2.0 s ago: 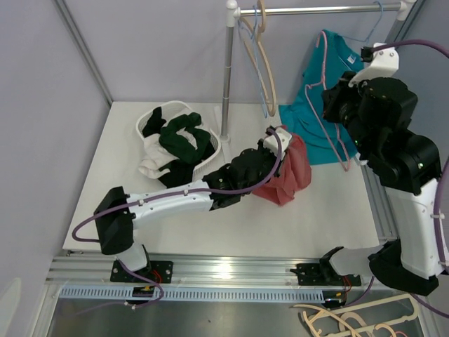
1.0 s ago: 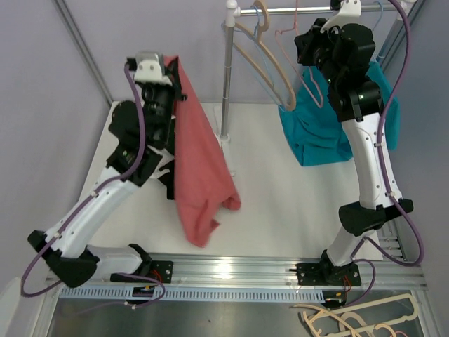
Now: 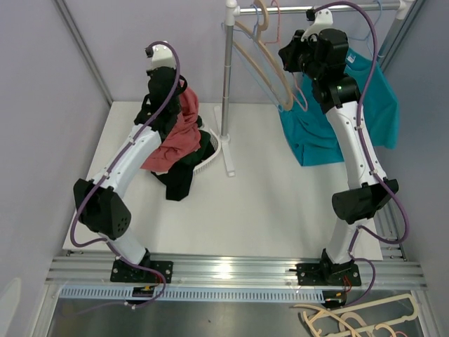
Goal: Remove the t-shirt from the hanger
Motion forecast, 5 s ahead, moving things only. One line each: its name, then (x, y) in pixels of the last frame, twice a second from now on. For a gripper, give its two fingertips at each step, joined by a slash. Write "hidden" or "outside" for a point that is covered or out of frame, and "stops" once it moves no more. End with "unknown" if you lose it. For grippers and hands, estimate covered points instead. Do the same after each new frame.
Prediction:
pink wire hanger: (286, 61) (286, 65) (281, 65) (281, 65) (277, 61) (273, 61) stops
teal t-shirt: (338, 105) (338, 105) (337, 105) (336, 104) (335, 104) (334, 104) (332, 105) (329, 107) (329, 105) (327, 108) (318, 121)
blue wire hanger: (362, 48) (362, 48) (362, 48) (362, 48) (362, 48) (362, 48) (362, 49) (362, 50) (362, 45) (353, 47) (343, 65)
robot's left gripper: (166, 73)/(166, 73) (162, 129)/(162, 129) (167, 137)/(168, 136) (159, 138)/(175, 126) (157, 117)/(179, 106) (166, 104)/(191, 99) (169, 106)/(195, 103) (174, 107)/(199, 105) (182, 110)/(207, 109) (192, 108)/(219, 112) (238, 133)/(262, 155)
robot's right gripper: (281, 52)/(281, 52) (282, 56)/(282, 56) (305, 42)/(319, 42) (363, 40)/(388, 45) (369, 54)/(395, 60) (361, 62)/(376, 65) (356, 56)/(369, 58) (361, 53)/(363, 53) (361, 46)/(361, 46) (354, 43)/(354, 43) (346, 64)/(346, 64)

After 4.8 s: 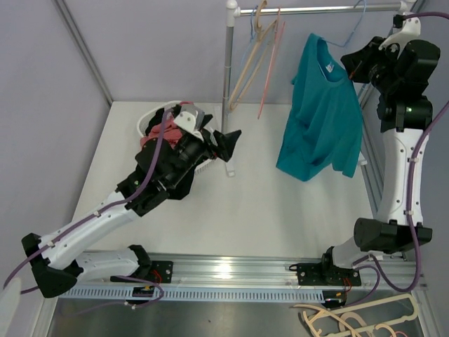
teal t-shirt: (322, 114) (309, 136) (301, 141) (297, 144) (296, 161) (295, 163) (289, 163) (274, 169) (253, 174) (199, 157) (172, 142)
blue wire hanger: (346, 56) (338, 82) (330, 91) (324, 93) (319, 89) (323, 98) (329, 107) (323, 83) (317, 60) (315, 54) (306, 59)
robot's left gripper: (213, 116)/(240, 131) (289, 187)/(303, 220) (291, 184)/(308, 215) (305, 178)/(305, 178) (314, 224)/(314, 224) (306, 230)/(306, 230) (301, 132)/(301, 132) (284, 189)/(284, 189) (214, 117)/(214, 117) (184, 27)/(184, 27) (159, 66)/(159, 66)
robot's right gripper: (345, 58)/(345, 58) (333, 88)/(333, 88) (327, 97)/(327, 97) (323, 95)/(323, 95) (315, 86)/(315, 86) (327, 75)/(327, 75) (332, 96)/(332, 96) (327, 69)/(327, 69) (316, 48)/(316, 48) (312, 42)/(312, 42) (304, 49)/(304, 49)

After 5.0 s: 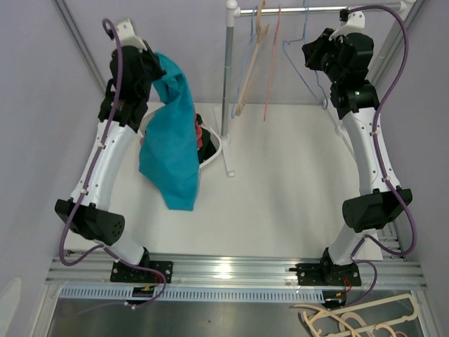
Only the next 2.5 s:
teal t-shirt: (172, 140) (172, 161) (172, 159) (172, 158) stops
blue wire hanger: (307, 58) (293, 67) (293, 66) (293, 64) stops
robot's left gripper: (158, 57)/(158, 57) (175, 137)/(175, 137) (172, 139)/(174, 138) (148, 122)/(167, 112) (153, 140)/(180, 135) (141, 169)/(165, 166)
robot's right gripper: (305, 47)/(305, 47) (294, 57)/(294, 57) (293, 58)/(294, 58) (293, 43)/(311, 45) (291, 104)/(318, 108) (297, 159)/(322, 163)

